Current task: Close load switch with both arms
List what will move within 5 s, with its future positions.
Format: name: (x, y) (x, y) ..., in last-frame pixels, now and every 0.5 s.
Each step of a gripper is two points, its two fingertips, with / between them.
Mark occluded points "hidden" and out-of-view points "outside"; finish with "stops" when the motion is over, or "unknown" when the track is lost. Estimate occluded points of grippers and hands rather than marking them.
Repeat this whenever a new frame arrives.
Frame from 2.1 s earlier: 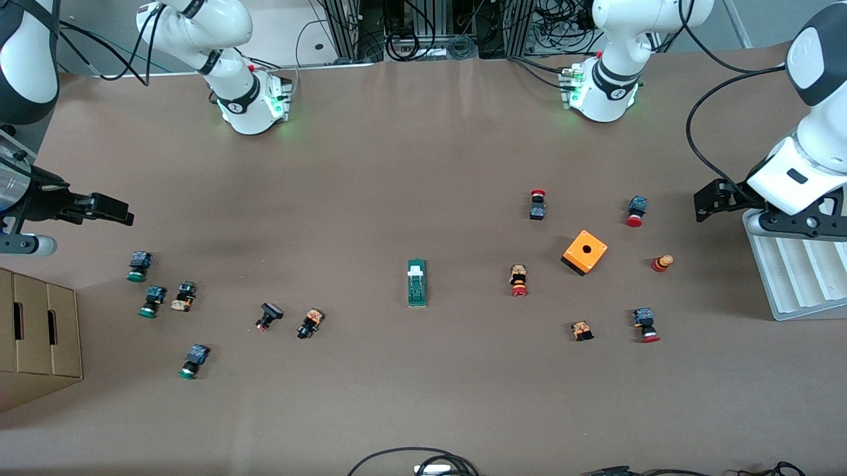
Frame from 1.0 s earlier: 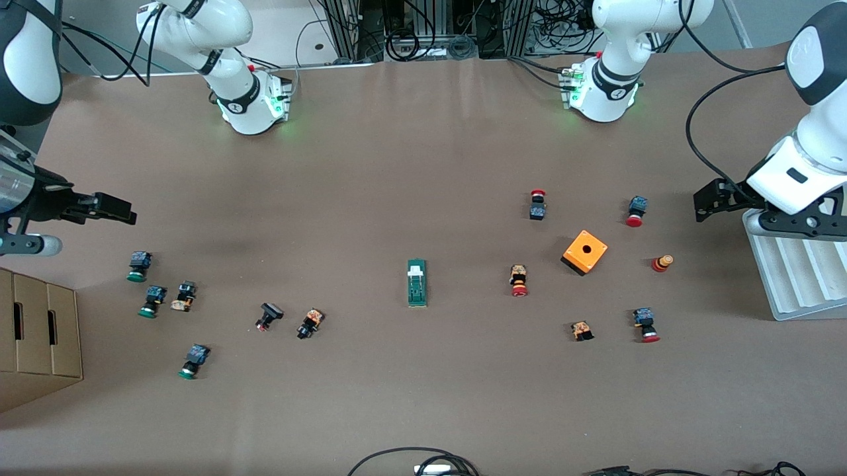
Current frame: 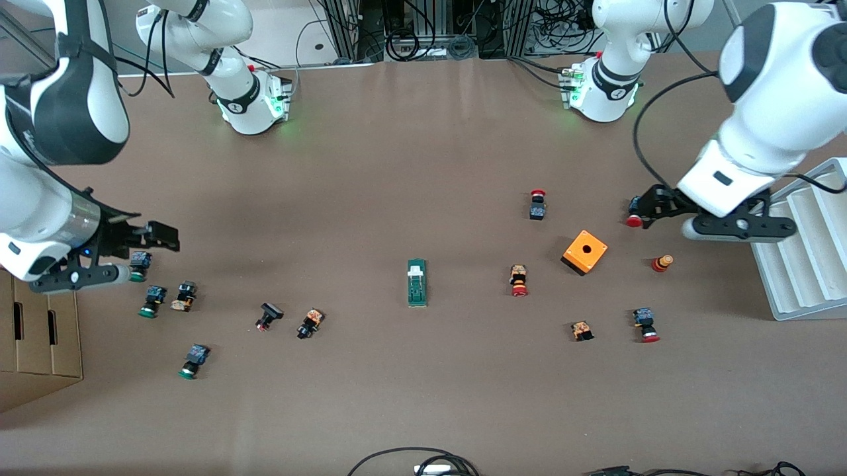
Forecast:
robot's left gripper: (646, 225)/(700, 227) (570, 222)/(620, 215) (495, 214)/(541, 203) (444, 212)/(487, 201) (413, 212)/(452, 202) (393, 223)/(430, 215) (389, 236)/(424, 233) (399, 260)/(433, 257) (398, 268)/(431, 266) (400, 273)/(433, 271) (405, 277)/(428, 276)
robot's right gripper: (130, 254)/(176, 248) (177, 294)/(222, 284) (204, 314)/(247, 301) (208, 326)/(251, 306) (241, 333)/(282, 308) (264, 337)/(297, 305) (309, 332)/(337, 298) (326, 326)/(350, 292) stops

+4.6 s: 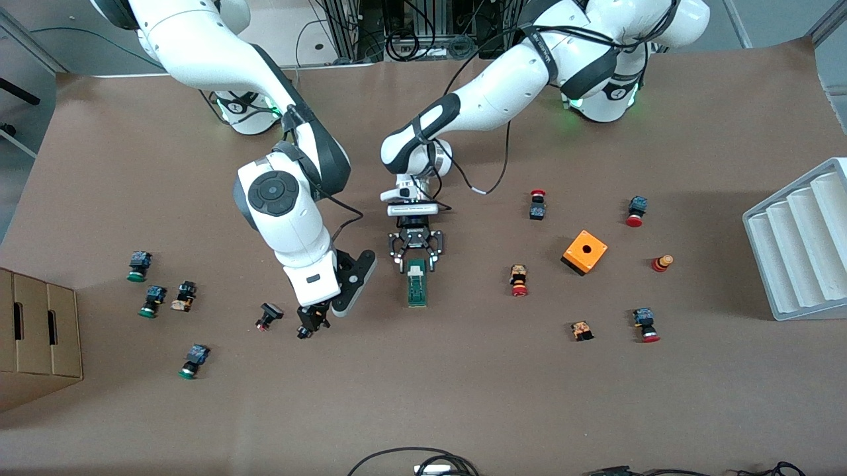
robot's right gripper: (326, 324)/(347, 289) (328, 321)/(348, 286) (335, 315)/(354, 280) (351, 306)/(367, 272) (363, 302)/(376, 268) (377, 304)/(389, 272) (385, 301)/(396, 270) (394, 297)/(405, 267) (399, 294)/(410, 265) stops

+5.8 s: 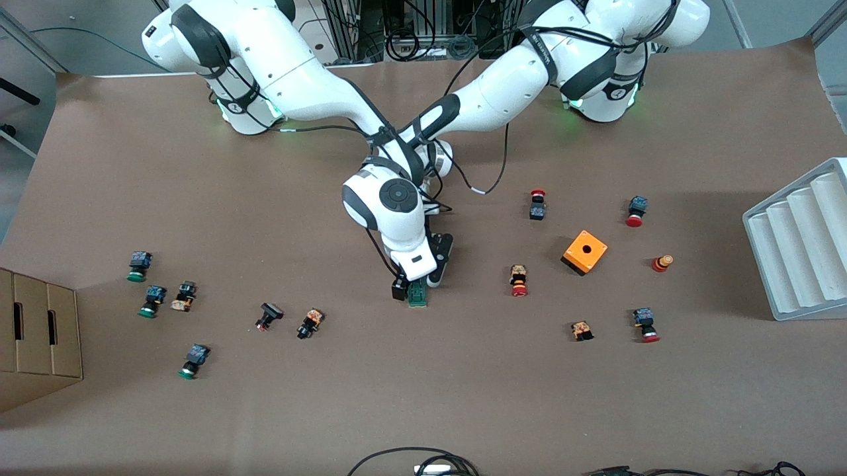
robot's right gripper: (404, 296)/(415, 268) (406, 294)/(416, 268) (408, 292)/(417, 269) (409, 296)/(418, 273) (408, 300)/(417, 277) (408, 302)/(417, 279) (408, 304)/(417, 281) (407, 309)/(417, 286) (405, 314)/(415, 291) stops

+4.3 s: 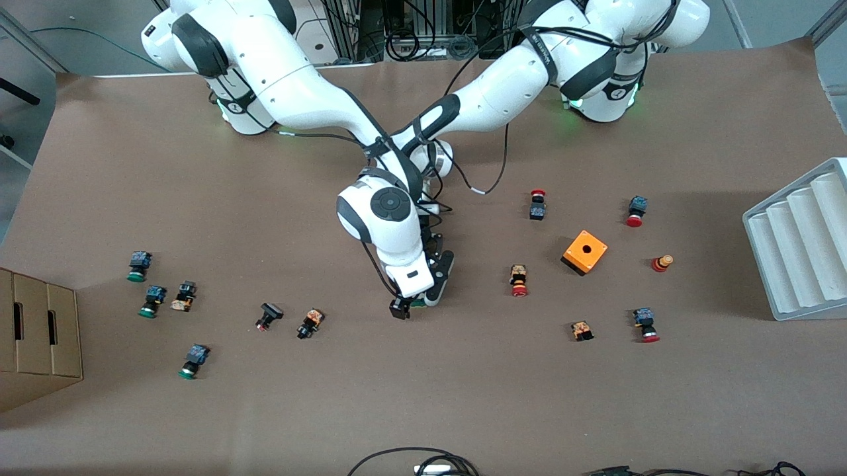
robot's right gripper: (406, 316)/(416, 293) (407, 318)/(417, 295) (407, 323)/(417, 300) (408, 323)/(418, 300) (408, 323)/(418, 300) (408, 323)/(418, 300) (408, 324)/(418, 301) (409, 327)/(420, 303) (405, 329)/(421, 297) (364, 331)/(389, 298) (307, 330)/(340, 297)

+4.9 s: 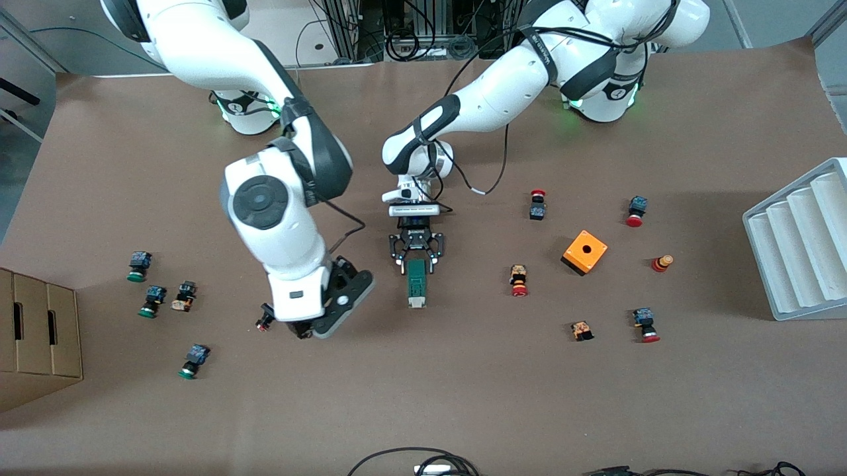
robot's left gripper: (404, 277)/(430, 276) (401, 275)/(434, 274) (402, 275)/(435, 273) (402, 269)/(435, 263) (403, 255)/(435, 253) (409, 238)/(443, 242) (442, 236)/(482, 245) (491, 242)/(538, 256) (579, 248)/(632, 262) (657, 250)/(713, 258) (690, 220)/(743, 222)
robot's right gripper: (316, 329)/(348, 295) (258, 344)/(297, 314) (192, 347)/(234, 324) (130, 321)/(173, 304) (94, 293)/(142, 273) (83, 276)/(133, 255) (92, 272)/(140, 250) (88, 267)/(138, 244) (89, 257)/(139, 237) (91, 259)/(142, 251) (83, 263)/(133, 257)

